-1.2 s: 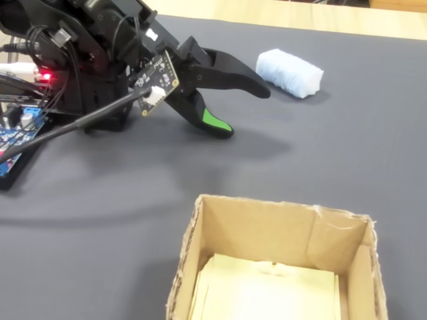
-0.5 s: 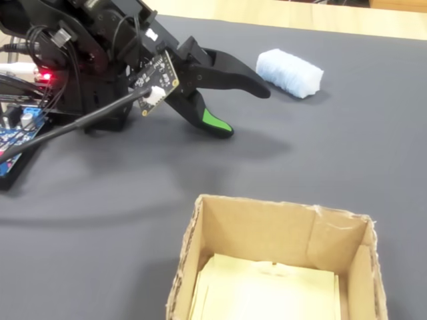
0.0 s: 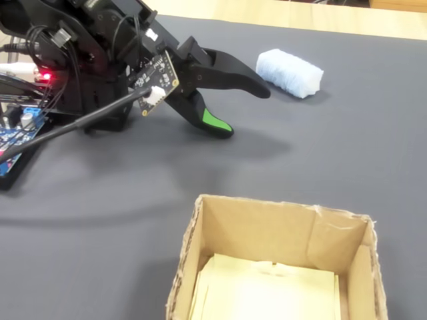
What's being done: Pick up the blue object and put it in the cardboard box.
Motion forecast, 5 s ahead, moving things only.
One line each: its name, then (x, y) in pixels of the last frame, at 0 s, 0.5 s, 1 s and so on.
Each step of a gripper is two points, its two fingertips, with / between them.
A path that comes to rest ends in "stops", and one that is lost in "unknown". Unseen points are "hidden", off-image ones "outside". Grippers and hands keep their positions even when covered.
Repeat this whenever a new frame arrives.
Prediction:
light blue foam roll: (290, 73) (290, 73) (290, 73) (290, 73) (290, 73) (290, 73) (290, 73) (290, 73) (291, 73) (290, 74) (302, 63)
black robot gripper: (268, 94)/(231, 133) (268, 94)/(231, 133) (268, 94)/(231, 133) (268, 94)/(231, 133) (268, 95)/(231, 133) (268, 92)/(246, 112) (269, 86)/(271, 78) (269, 81)/(297, 44) (266, 87)/(297, 51) (275, 88)/(297, 63) (289, 77)/(311, 51)

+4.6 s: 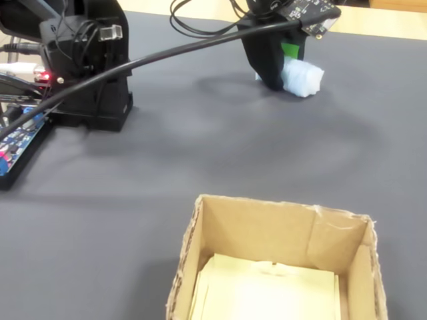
light blue foam roll: (290, 74) (305, 60) (280, 87) (256, 114) (286, 112) (298, 172) (291, 251) (286, 315) hidden hidden hidden
black robot gripper: (278, 88)/(298, 65) (292, 75)/(314, 48) (282, 94)/(282, 79) (272, 113)/(251, 110) (300, 112)/(273, 108) (308, 184)/(284, 161) (299, 233)/(273, 198) (295, 236)/(261, 195) (283, 197)/(246, 180) (272, 158)/(231, 165) (263, 124)/(220, 151)

